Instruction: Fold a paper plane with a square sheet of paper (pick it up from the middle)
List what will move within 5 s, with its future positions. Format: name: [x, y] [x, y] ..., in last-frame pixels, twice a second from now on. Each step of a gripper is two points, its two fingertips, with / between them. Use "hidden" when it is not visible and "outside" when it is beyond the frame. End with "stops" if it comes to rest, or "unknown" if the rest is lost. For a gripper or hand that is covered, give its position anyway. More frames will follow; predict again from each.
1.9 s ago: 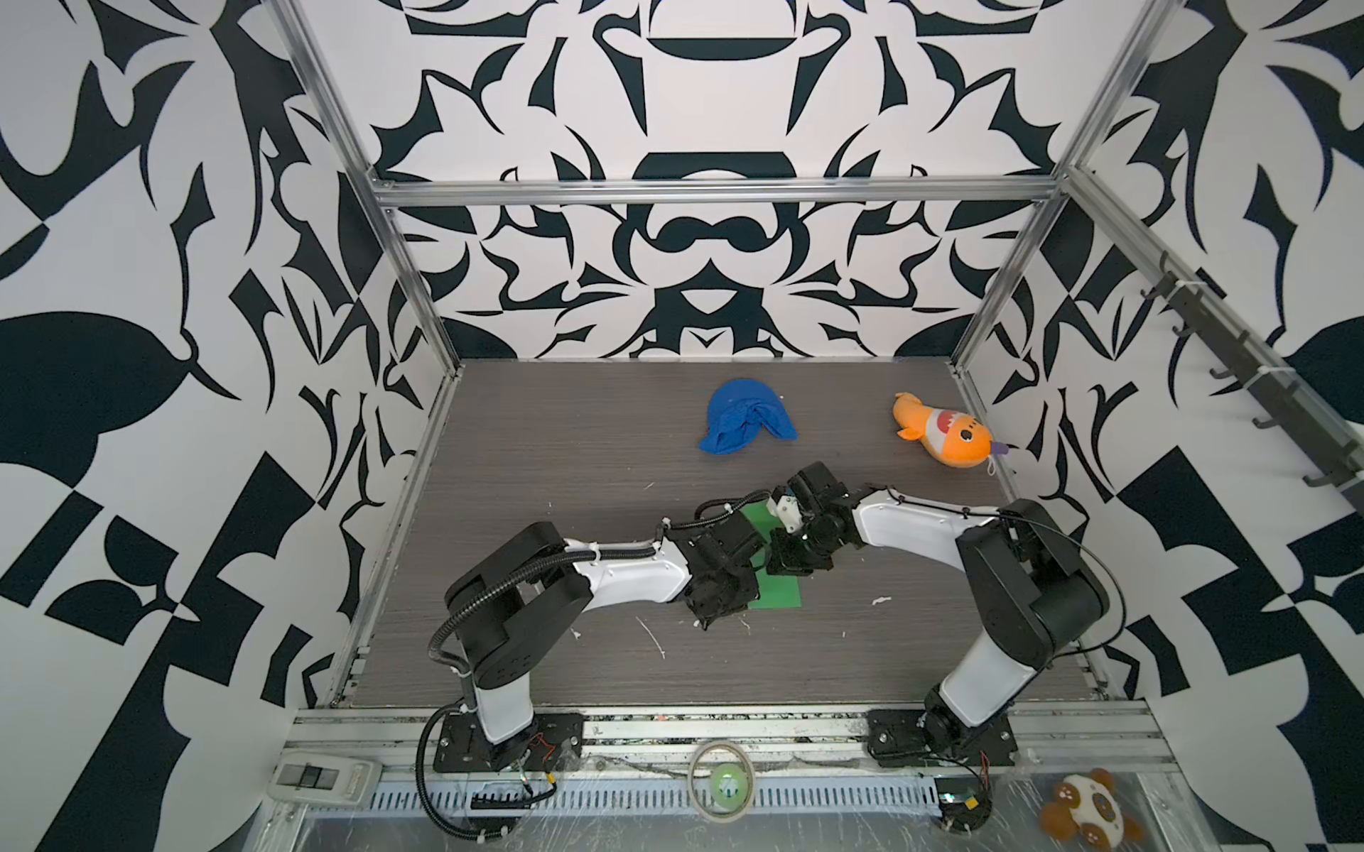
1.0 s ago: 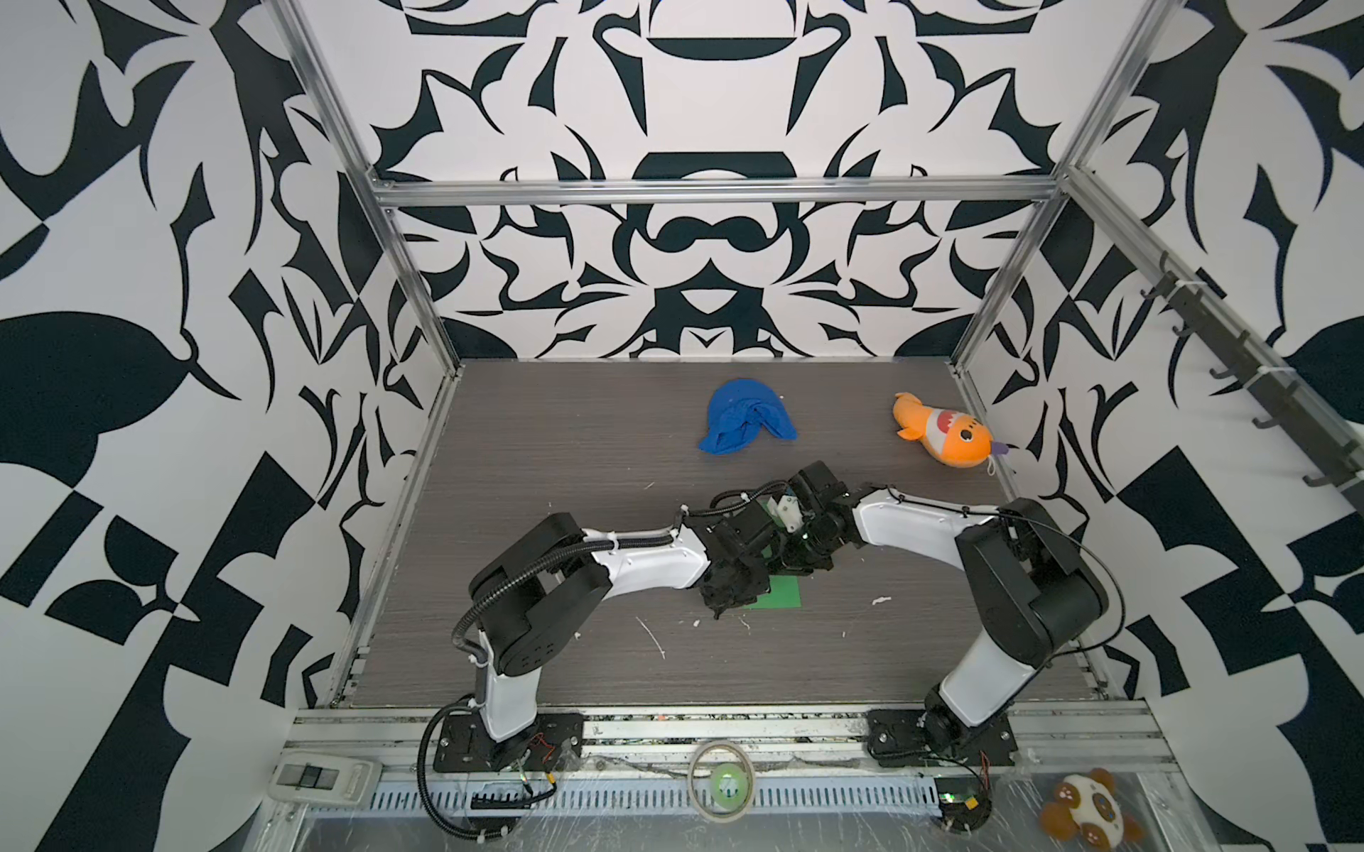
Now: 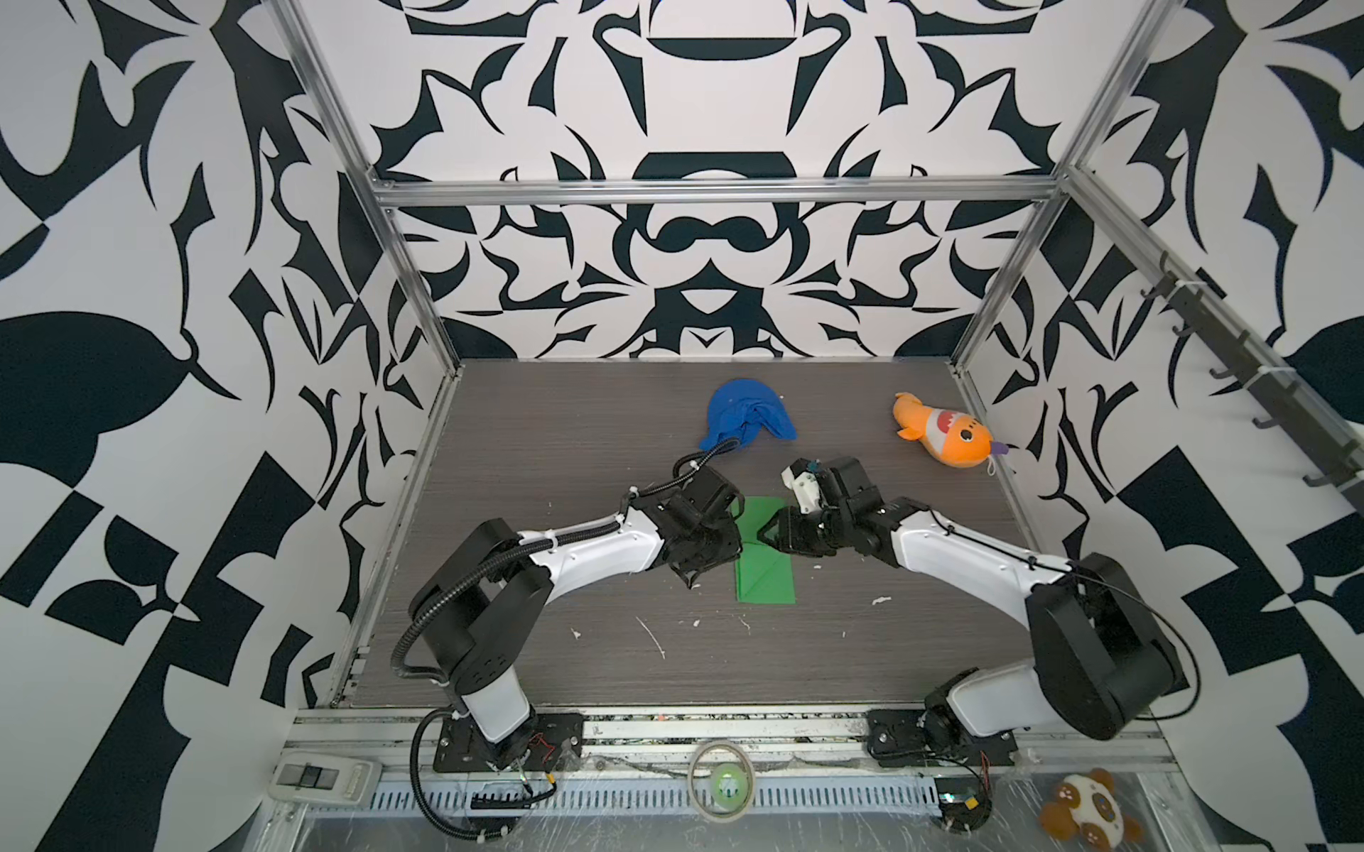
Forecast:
green paper sheet: [765, 550] [765, 550] [765, 550] [765, 547] [763, 547] [750, 515] [731, 465] [734, 469] [734, 474] [723, 480] [694, 497]
robot's left gripper: [726, 555]/[741, 549] [729, 560]/[750, 554] [731, 564]/[738, 562] [731, 564]/[737, 562] [730, 564]/[736, 562] [687, 539]/[725, 521] [699, 510]/[726, 489] [718, 491]/[727, 483] [717, 486]/[720, 484] [706, 500]/[706, 500] [622, 504]/[623, 504]
robot's right gripper: [760, 536]/[775, 539] [771, 550]/[791, 559] [767, 551]/[784, 561] [764, 548]/[775, 556] [758, 550]/[760, 552] [751, 507]/[751, 507] [736, 465]/[736, 465] [735, 465]/[735, 465] [735, 467]/[735, 467] [745, 475]/[753, 487] [790, 486]/[811, 495]

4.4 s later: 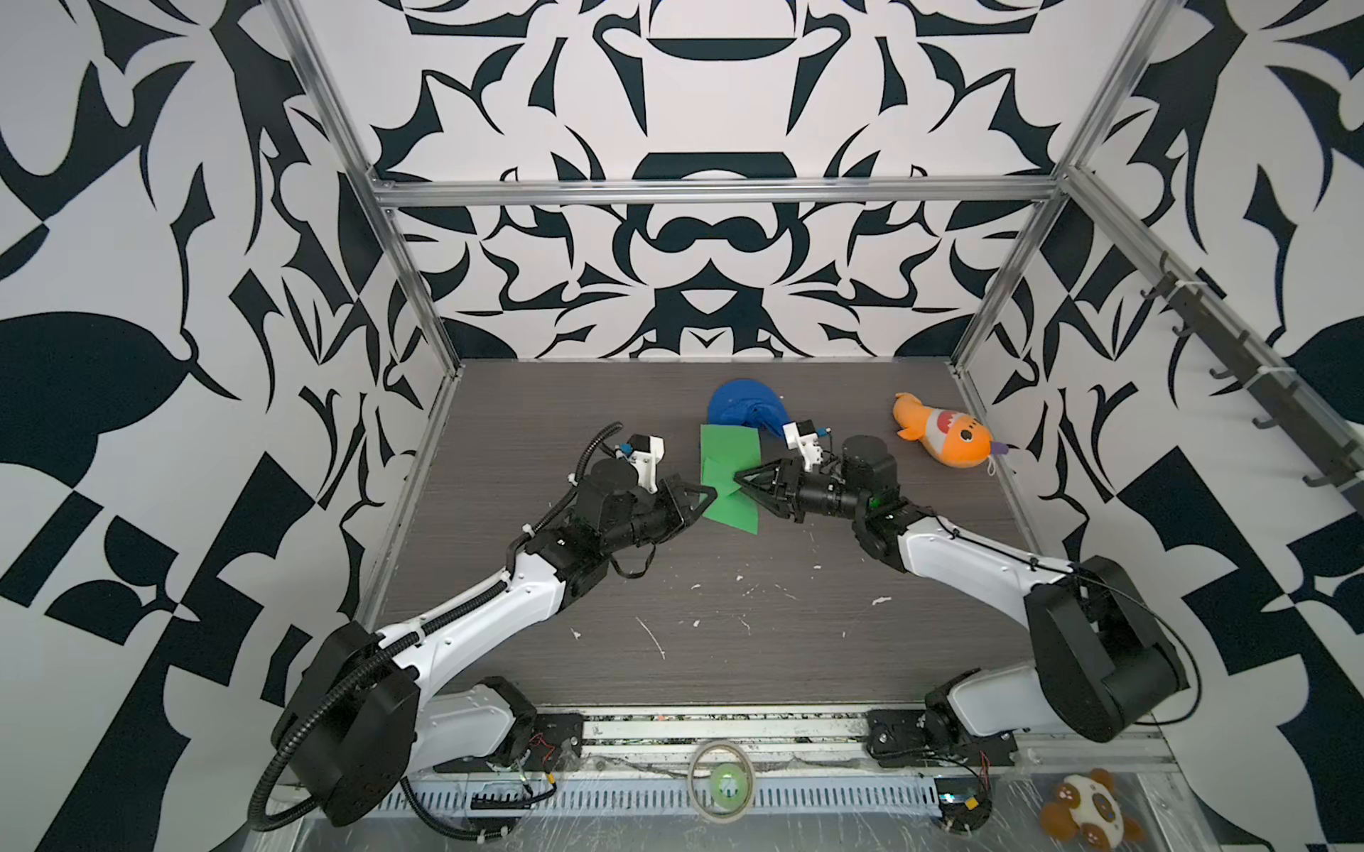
green paper sheet: [729, 477] [700, 493] [671, 510] [641, 526] [641, 526] [643, 526] [686, 562] [697, 560] stops
robot's left gripper: [714, 493]/[714, 493] [637, 499]/[638, 499] [628, 514]/[629, 515] [660, 525]/[698, 527] [582, 546]/[626, 515] [580, 563]/[618, 525] [606, 566]/[643, 530] [669, 591]/[691, 570] [679, 585]/[691, 574] [687, 570]/[690, 567] [691, 565]/[691, 565]
robot's right gripper: [737, 476]/[741, 483] [785, 482]/[805, 492] [798, 492]/[820, 500] [797, 499]/[820, 507] [688, 543]/[707, 542] [644, 541]/[659, 540] [693, 577]/[708, 576] [703, 569]/[717, 572] [704, 568]/[718, 571] [705, 567]/[718, 570] [718, 570]/[733, 558]

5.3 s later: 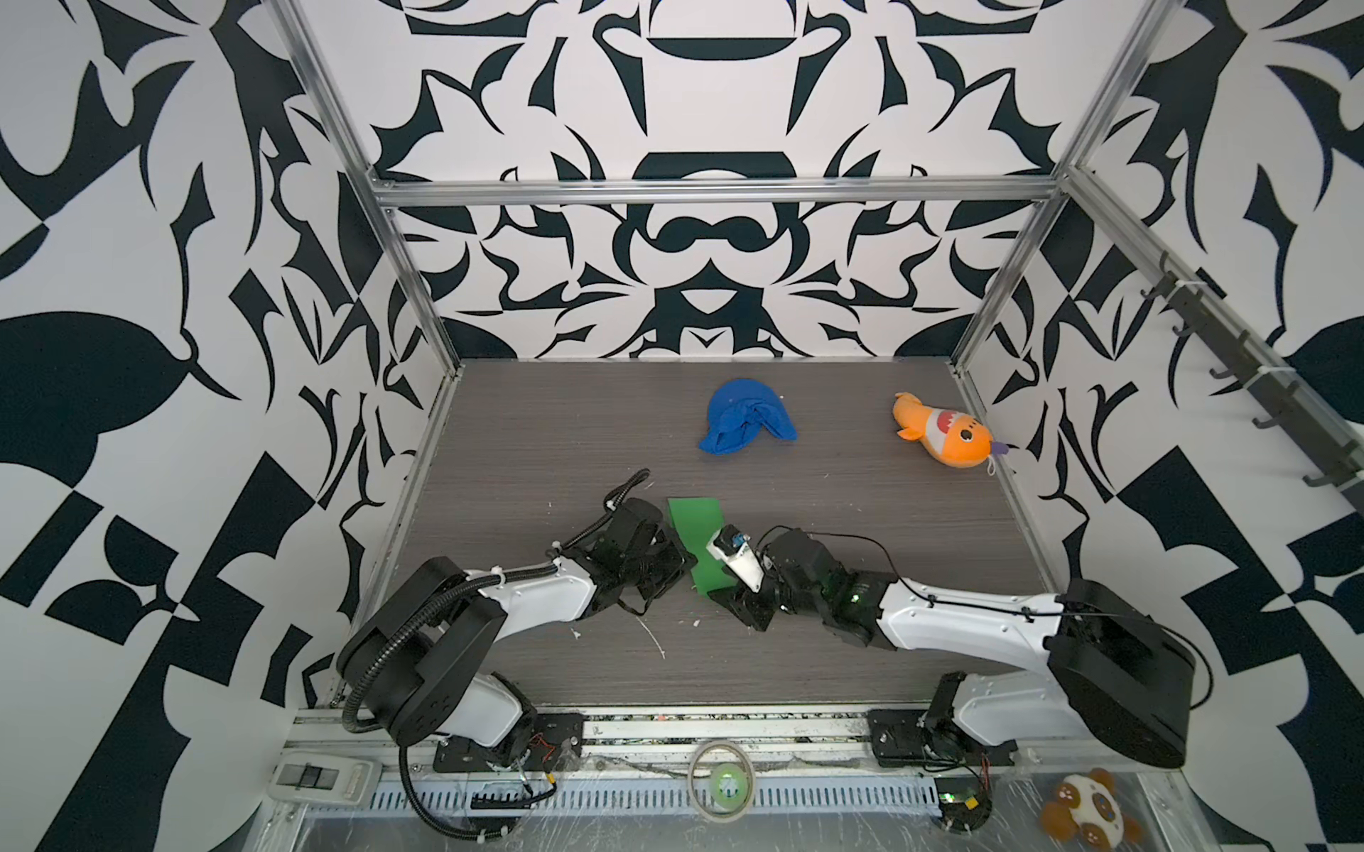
robot's left gripper: [695, 560]/[695, 560] [694, 566]/[695, 565] [694, 566]/[695, 566] [668, 557]/[678, 542] [684, 535]/[693, 526] [701, 550]/[705, 547] stops
robot's right gripper: [709, 594]/[722, 572] [702, 605]/[712, 580] [703, 590]/[708, 577] [703, 589]/[703, 589] [697, 604]/[697, 604] [698, 611]/[698, 611] [706, 588]/[706, 588] stops

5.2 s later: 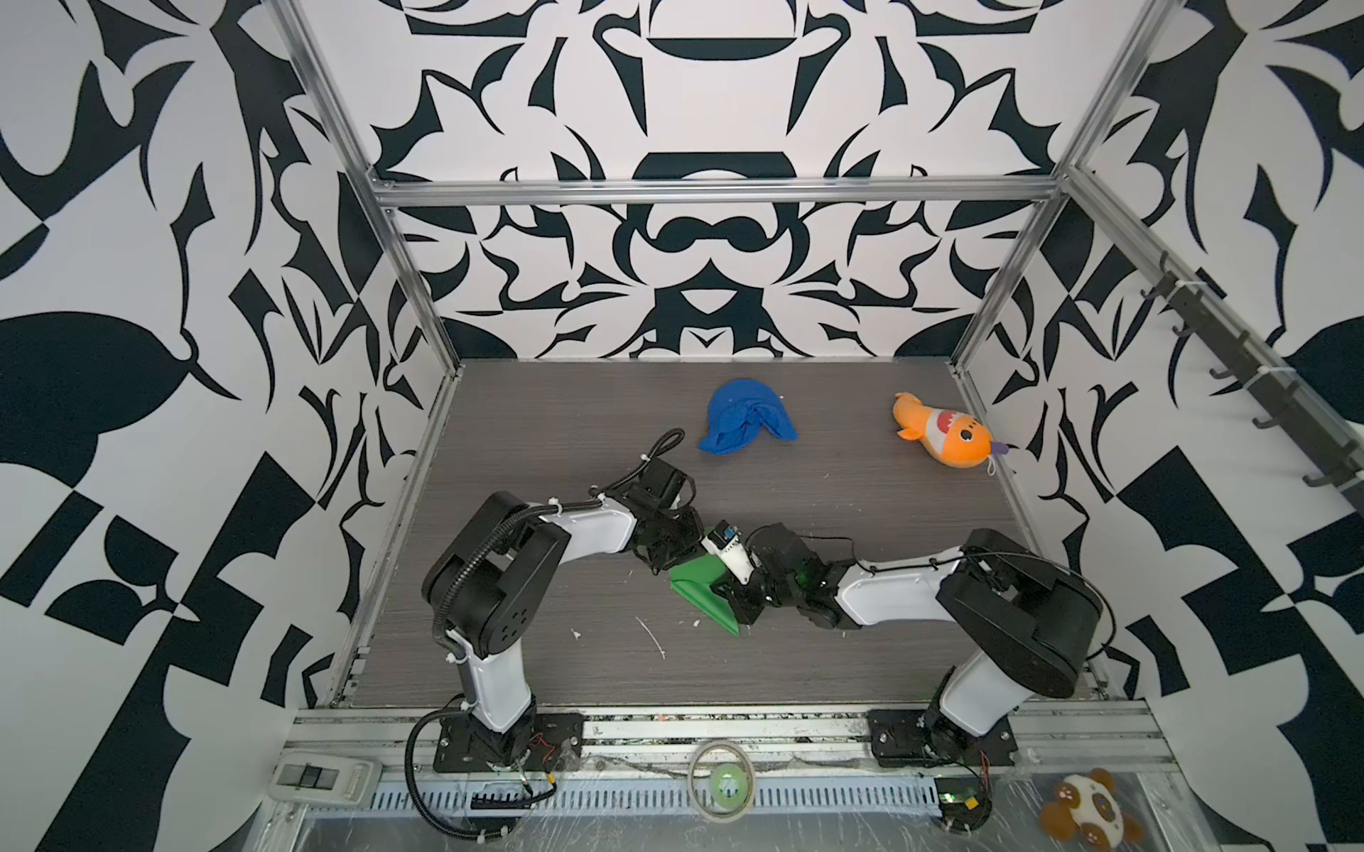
robot's left gripper: [704, 551]/[706, 550] [662, 534]/[669, 527] [692, 581]/[696, 577] [698, 592]/[701, 589] [697, 592]/[699, 590] [696, 592]/[700, 590] [687, 594]/[695, 591] [678, 593]/[684, 590] [672, 582]/[679, 579] [685, 543]/[689, 541] [685, 554]/[686, 554]

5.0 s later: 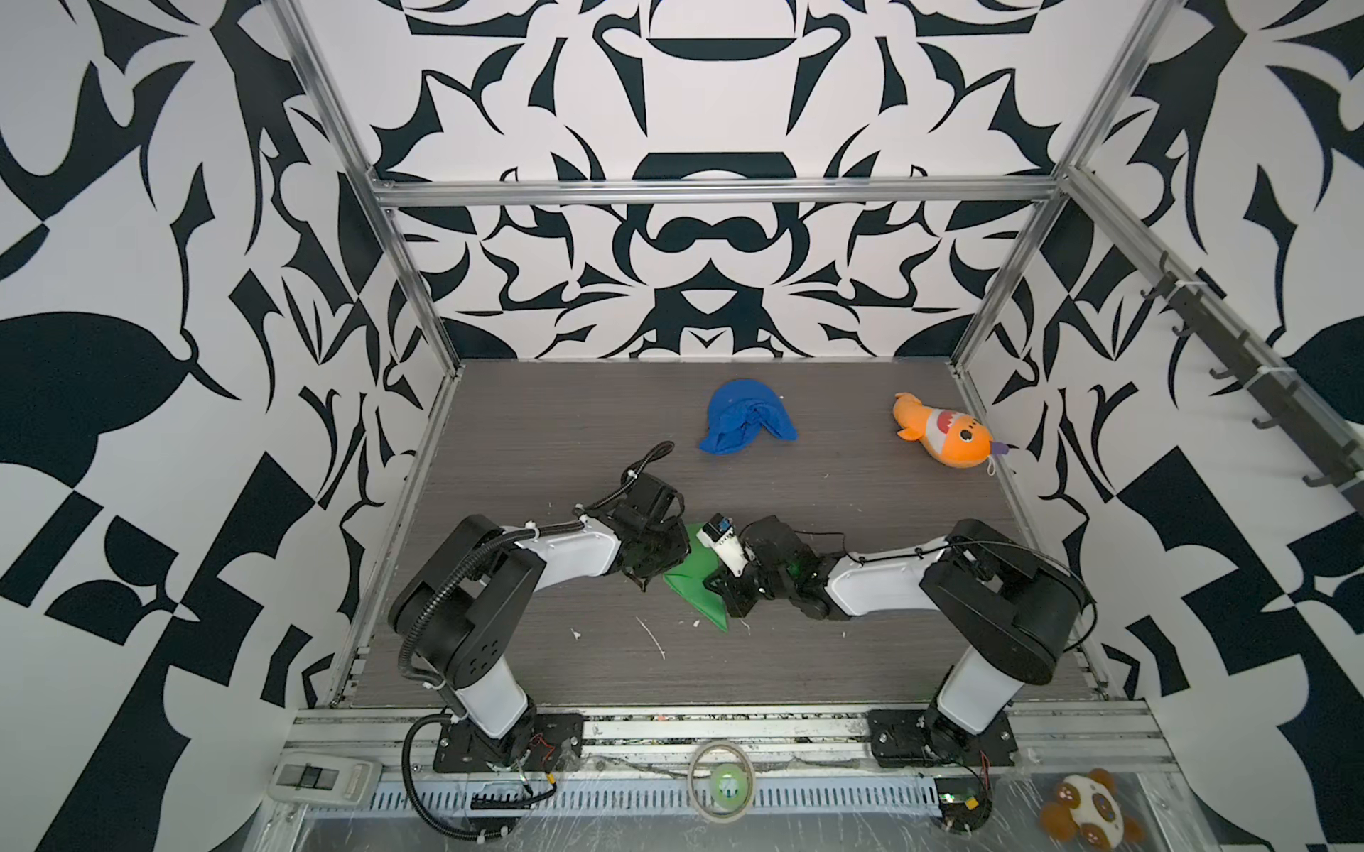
robot's left gripper: [685, 554]/[686, 554] [688, 553]/[688, 553] [687, 553]/[689, 551] [692, 584]/[697, 581] [699, 593]/[700, 592] stops
robot's right gripper: [706, 583]/[706, 583] [709, 581]/[709, 581] [709, 581]/[709, 581] [708, 581]/[708, 581] [707, 580]/[707, 580] [703, 581]/[708, 576] [718, 558]/[725, 557] [712, 606]/[712, 606] [714, 615]/[714, 615] [726, 626]/[726, 626] [712, 608]/[712, 608]

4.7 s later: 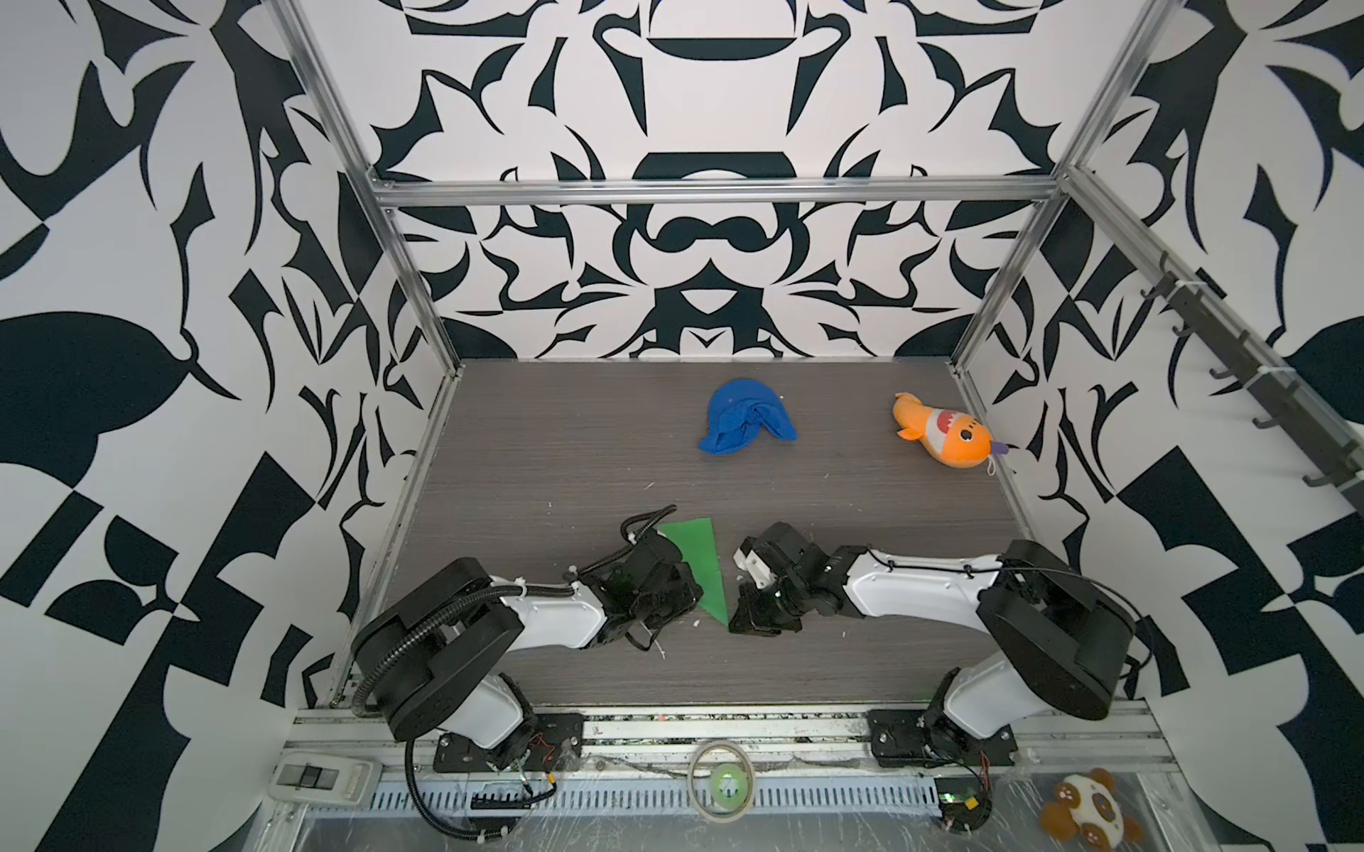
robot's left gripper: [699, 592]/[699, 592] [699, 592]/[699, 592] [699, 592]/[699, 592] [699, 592]/[699, 592] [698, 592]/[699, 591] [699, 587]/[704, 585] [695, 597]/[697, 597] [680, 590]/[681, 590] [651, 580]/[652, 580] [649, 565]/[654, 564] [688, 569]/[691, 568]
robot's right gripper: [731, 629]/[731, 630] [711, 611]/[711, 611] [728, 623]/[728, 623] [728, 613]/[728, 613] [717, 616]/[717, 616] [718, 617]/[718, 617] [716, 617]/[716, 617] [716, 617]/[716, 617] [716, 617]/[716, 617] [720, 612]/[720, 612] [725, 600]/[725, 600]

